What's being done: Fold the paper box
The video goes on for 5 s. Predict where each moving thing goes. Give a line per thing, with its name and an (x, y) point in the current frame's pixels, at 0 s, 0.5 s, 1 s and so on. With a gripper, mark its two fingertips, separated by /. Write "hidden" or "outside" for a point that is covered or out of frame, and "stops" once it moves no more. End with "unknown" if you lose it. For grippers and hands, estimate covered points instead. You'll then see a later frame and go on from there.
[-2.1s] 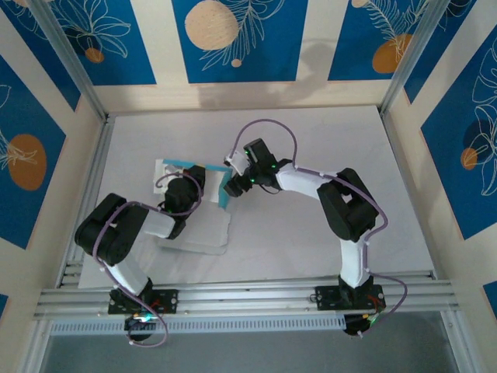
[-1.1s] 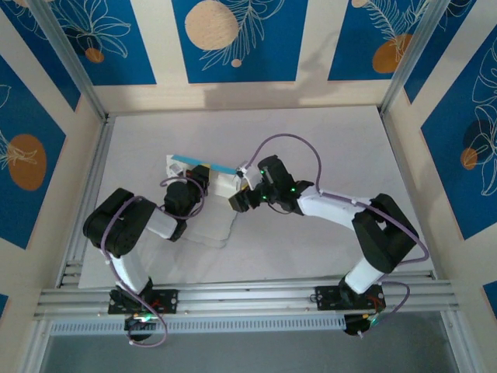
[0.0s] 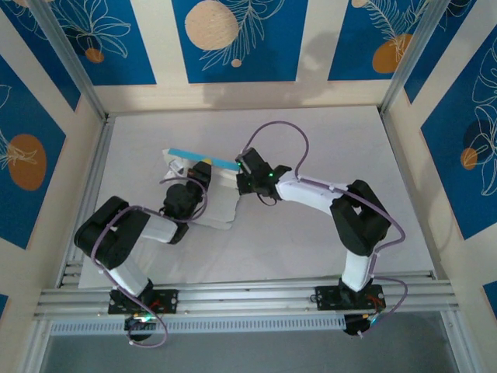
white and blue paper box: (203, 189) (207, 192) stops
robot's left gripper: (210, 160)/(210, 160) (207, 167)/(207, 167) (207, 172)/(208, 171) (205, 171)/(205, 171) (206, 170)/(206, 169) (207, 166)/(207, 166) stops
robot's right gripper: (246, 180)/(247, 180) (246, 173)/(247, 172) (242, 173)/(247, 170) (236, 183)/(246, 176) (243, 177)/(253, 171) (248, 175)/(258, 171) (246, 173)/(250, 172) (242, 174)/(244, 174) (246, 176)/(254, 174) (245, 171)/(252, 167) (242, 170)/(247, 167)

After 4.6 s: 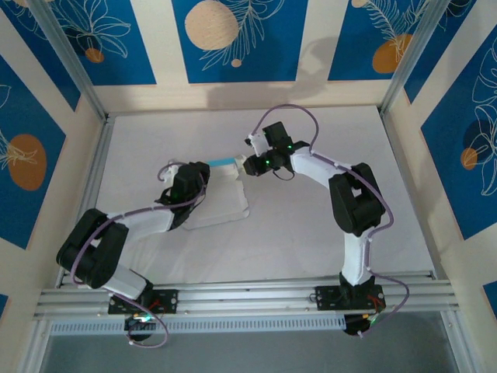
white and blue paper box: (210, 193) (210, 192) (210, 192) (210, 192) (210, 195) (209, 198) (209, 196) (213, 191) (217, 186) (218, 192) (219, 198)
robot's left gripper: (205, 165)/(205, 165) (205, 164)/(205, 164) (204, 164)/(204, 164) (204, 164)/(204, 164) (204, 164)/(204, 164) (204, 164)/(204, 164) (205, 168)/(205, 168) (204, 172)/(206, 166) (201, 175)/(206, 169) (189, 137)/(209, 138) (201, 144)/(217, 147)
robot's right gripper: (245, 169)/(249, 166) (241, 170)/(247, 166) (251, 166)/(259, 158) (244, 165)/(249, 159) (244, 164)/(245, 164) (244, 169)/(245, 169) (245, 174)/(246, 174) (247, 176)/(248, 176) (259, 183)/(260, 183) (256, 180)/(257, 179) (256, 170)/(257, 169)

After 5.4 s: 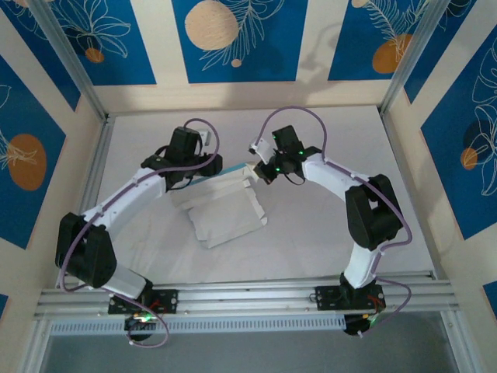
white and blue paper box: (220, 204) (222, 206) (225, 208) (226, 210) (227, 212) (228, 225) (228, 239) (228, 242) (228, 224) (230, 202) (231, 194)
robot's left gripper: (205, 161)/(219, 162) (213, 177)/(225, 179) (211, 176)/(223, 180) (212, 177)/(224, 180) (213, 178)/(225, 181) (214, 178)/(225, 182) (217, 182)/(230, 189) (207, 192)/(221, 194) (193, 192)/(208, 191) (210, 142)/(225, 155) (233, 140)/(239, 158)
robot's right gripper: (255, 171)/(256, 170) (255, 173)/(256, 173) (252, 174)/(253, 174) (250, 178)/(253, 178) (242, 180)/(249, 181) (246, 189)/(251, 187) (256, 183)/(261, 180) (255, 202)/(267, 199) (246, 202)/(252, 200) (254, 170)/(254, 170) (258, 153)/(258, 153)

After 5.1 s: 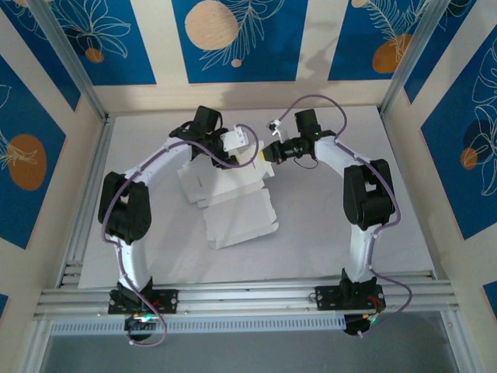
white and blue paper box: (231, 194) (234, 197) (232, 187) (235, 176) (240, 174) (239, 180) (235, 188) (231, 194) (231, 194) (234, 192) (239, 195)
robot's left gripper: (232, 143)/(237, 160) (230, 153)/(231, 158) (237, 152)/(237, 152) (249, 145)/(249, 145) (247, 151)/(247, 151) (246, 150)/(246, 150) (243, 156)/(243, 156) (238, 160)/(238, 160) (242, 160)/(242, 160) (242, 157)/(242, 157) (248, 167)/(248, 167)
robot's right gripper: (259, 156)/(260, 156) (263, 160)/(263, 160) (258, 159)/(263, 157) (260, 159)/(271, 155) (274, 152)/(283, 149) (271, 171)/(280, 165) (272, 162)/(273, 161) (260, 163)/(260, 163) (266, 170)/(266, 169) (262, 173)/(269, 173) (279, 162)/(285, 159)

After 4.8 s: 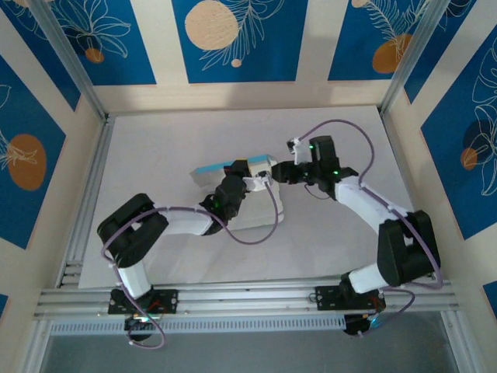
white and blue paper box: (241, 194) (238, 198) (237, 200) (236, 202) (232, 203) (229, 204) (226, 205) (225, 205) (227, 207) (229, 207) (233, 206)
robot's left gripper: (246, 160)/(246, 160) (250, 169)/(250, 169) (250, 171)/(250, 171) (250, 171)/(250, 171) (250, 172)/(250, 172) (246, 174)/(246, 174) (242, 174)/(242, 174) (239, 174)/(239, 174) (237, 174)/(237, 174) (238, 175)/(238, 175) (240, 178)/(240, 178)
robot's right gripper: (270, 172)/(278, 170) (286, 162)/(291, 159) (275, 184)/(280, 179) (273, 187)/(278, 181) (266, 195)/(272, 186) (261, 194)/(267, 184) (261, 186)/(263, 183) (260, 184)/(261, 183) (256, 183)/(257, 182) stops

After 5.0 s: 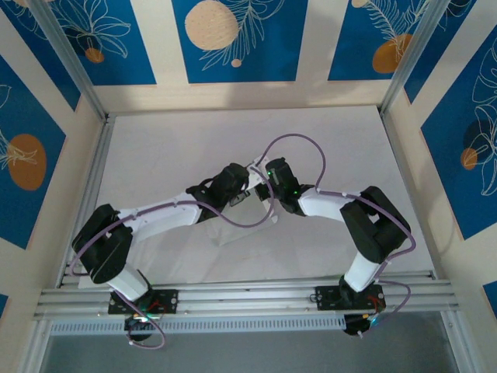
white and blue paper box: (233, 206) (232, 204) (232, 202) (232, 200) (238, 197) (240, 193) (241, 196) (246, 191) (253, 194) (254, 190) (240, 196)
robot's left gripper: (240, 178)/(240, 178) (241, 177)/(241, 177) (241, 176)/(241, 176) (241, 172)/(241, 172) (244, 168)/(244, 168) (245, 166)/(245, 166) (244, 166)/(244, 166) (255, 171)/(255, 171) (261, 171)/(261, 171) (263, 161)/(263, 161) (247, 163)/(247, 163)
robot's right gripper: (256, 180)/(257, 179) (255, 183)/(259, 180) (254, 181)/(258, 178) (253, 181)/(259, 176) (255, 182)/(266, 173) (258, 170)/(271, 162) (268, 167)/(271, 165) (266, 178)/(274, 172) (269, 179)/(279, 173) (273, 177)/(283, 169) (272, 175)/(280, 162)

